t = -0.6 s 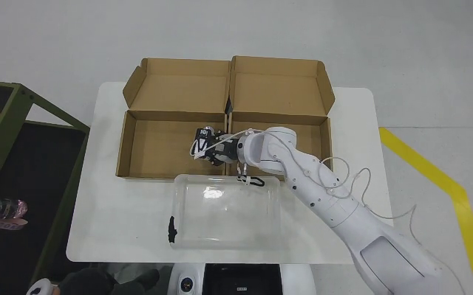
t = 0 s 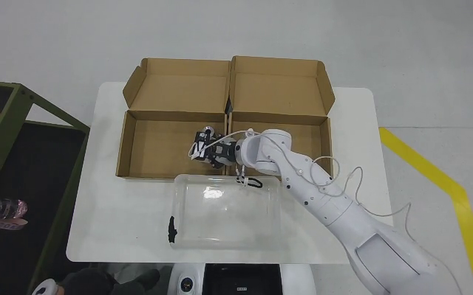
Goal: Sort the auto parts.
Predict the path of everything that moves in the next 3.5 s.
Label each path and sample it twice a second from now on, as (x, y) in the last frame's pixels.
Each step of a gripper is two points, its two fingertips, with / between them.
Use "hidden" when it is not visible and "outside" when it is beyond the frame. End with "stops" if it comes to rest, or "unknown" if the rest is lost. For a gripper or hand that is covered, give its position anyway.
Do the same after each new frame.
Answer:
robot's right gripper: (201, 159)/(205, 142) (201, 161)/(206, 139) (193, 155)/(198, 130) (198, 159)/(206, 126) (227, 170)/(244, 129) (274, 165)/(301, 131) (304, 167)/(343, 137) (319, 172)/(366, 147)

